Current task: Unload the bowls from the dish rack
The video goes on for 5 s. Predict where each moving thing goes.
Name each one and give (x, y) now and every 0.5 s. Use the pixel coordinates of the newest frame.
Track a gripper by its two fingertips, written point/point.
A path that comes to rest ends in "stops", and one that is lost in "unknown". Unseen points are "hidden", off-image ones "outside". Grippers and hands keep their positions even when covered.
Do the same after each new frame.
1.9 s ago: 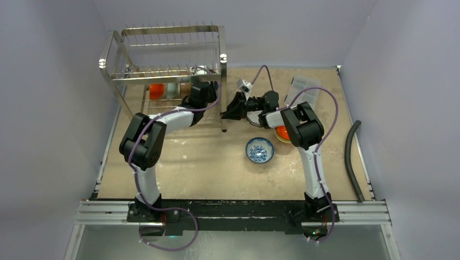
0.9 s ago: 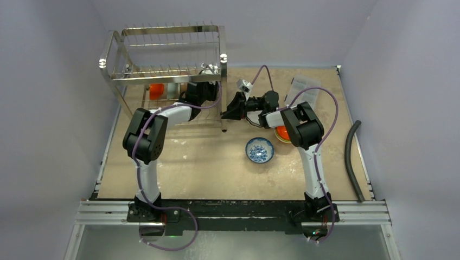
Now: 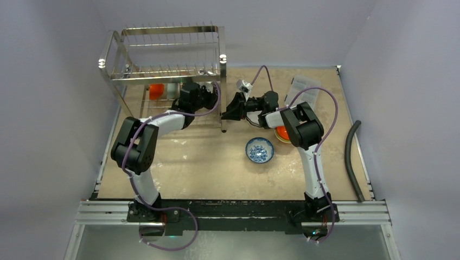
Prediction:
brown bowl with dark rim: (206, 96) (202, 103) (199, 110) (197, 116) (199, 123) (203, 133) (217, 150) (228, 158) stops
robot's left gripper: (219, 97)/(219, 97) (213, 103)/(214, 103) (207, 112)/(207, 113) (208, 116)/(209, 116) (205, 120)/(206, 121) (212, 135)/(213, 136) (228, 154)/(228, 155) (233, 166)/(233, 166) (235, 162)/(239, 169) (229, 149)/(239, 161) (203, 140)/(219, 147)
robot's right gripper: (220, 118)/(220, 115) (220, 118)/(220, 116) (220, 118)/(220, 115) (220, 118)/(220, 113) (224, 113)/(226, 99) (236, 105)/(246, 91) (249, 117)/(263, 109) (258, 125)/(273, 120) (259, 128)/(276, 123) (256, 129)/(272, 123) (241, 140)/(252, 133)

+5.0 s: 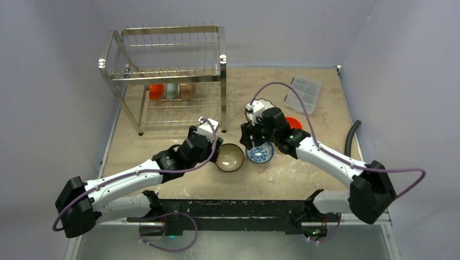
brown bowl with dark rim: (229, 157) (229, 157) (229, 153) (236, 143) (241, 137) (243, 133) (241, 137) stops
blue and white patterned bowl: (259, 150) (259, 150) (259, 150) (264, 150) (268, 150) stops
robot's left gripper: (202, 140)/(218, 147) (182, 140)/(201, 143) (180, 141)/(199, 143) (178, 140)/(198, 142) (178, 140)/(197, 142) (177, 141)/(197, 142) (178, 141)/(198, 143) (178, 141)/(198, 143) (177, 139)/(198, 140) (173, 130)/(193, 129) (173, 120)/(193, 117)
robot's right gripper: (241, 140)/(252, 133) (235, 146)/(240, 142) (238, 144)/(238, 144) (246, 135)/(246, 135) (254, 130)/(254, 130) (257, 127)/(257, 127) (253, 129)/(253, 129) (247, 131)/(252, 129) (242, 121)/(253, 116) (228, 116)/(240, 105) (220, 119)/(229, 105)

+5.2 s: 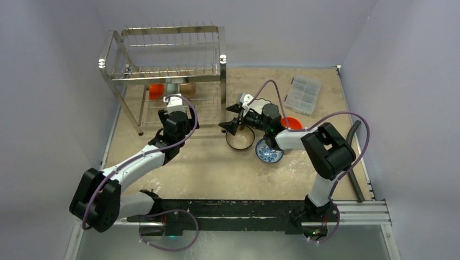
robot's left gripper: (173, 118)/(193, 115) (174, 112)/(193, 109) (173, 108)/(192, 106) (174, 104)/(193, 101) (175, 100)/(194, 99) (178, 97)/(196, 96) (178, 92)/(197, 89) (176, 90)/(195, 86) stops
robot's right gripper: (219, 123)/(226, 108) (218, 110)/(229, 97) (217, 105)/(232, 98) (218, 104)/(232, 101) (220, 105)/(224, 104) stops

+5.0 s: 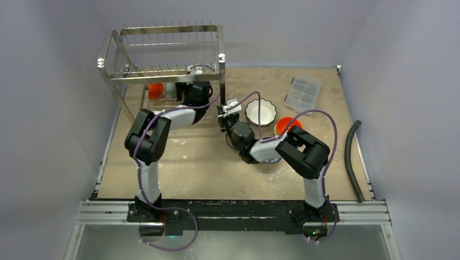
tan glazed bowl: hidden hidden hidden hidden hidden hidden (193, 97) (196, 106) stops
robot's left gripper: (178, 89)/(194, 86) (179, 88)/(194, 86) (179, 90)/(194, 88) (179, 91)/(195, 90) (178, 96)/(194, 96) (178, 101)/(194, 103) (181, 102)/(196, 106) (189, 106)/(189, 106) (184, 104)/(193, 105) (171, 109)/(183, 107) (180, 114)/(188, 111)

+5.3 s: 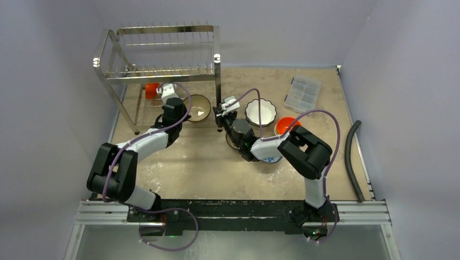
tan glazed bowl: (197, 108) (194, 117) (191, 128) (199, 138) (212, 140) (230, 138) (239, 133) stops
robot's left gripper: (183, 110)/(184, 110) (177, 114)/(178, 114) (175, 128)/(176, 128) (182, 133)/(184, 133) (199, 135)/(200, 135) (221, 130)/(222, 131) (227, 123)/(228, 124) (229, 126)/(230, 126) (230, 121)/(235, 122) (226, 121)/(231, 122) (227, 125)/(230, 125)
robot's right gripper: (213, 107)/(217, 105) (213, 107)/(217, 105) (211, 110)/(220, 105) (210, 112)/(227, 103) (225, 128)/(242, 117) (240, 134)/(259, 124) (250, 132)/(270, 124) stops

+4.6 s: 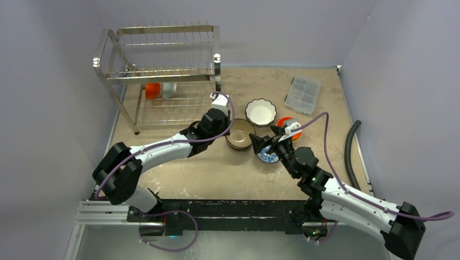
robot's left gripper: (226, 122)/(230, 123) (227, 125)/(229, 126) (229, 127)/(230, 127) (228, 128)/(232, 129) (215, 121)/(227, 124) (184, 123)/(201, 122) (168, 121)/(185, 117) (159, 114)/(177, 111) (154, 106)/(172, 104) (154, 102)/(172, 100) (158, 98)/(175, 98)
robot's right gripper: (250, 133)/(270, 125) (250, 134)/(269, 126) (249, 134)/(268, 126) (248, 134)/(267, 126) (240, 133)/(259, 124) (222, 126)/(240, 116) (215, 109)/(234, 101) (213, 101)/(234, 96) (212, 100)/(228, 98) (215, 100)/(222, 99) (215, 101)/(219, 100)

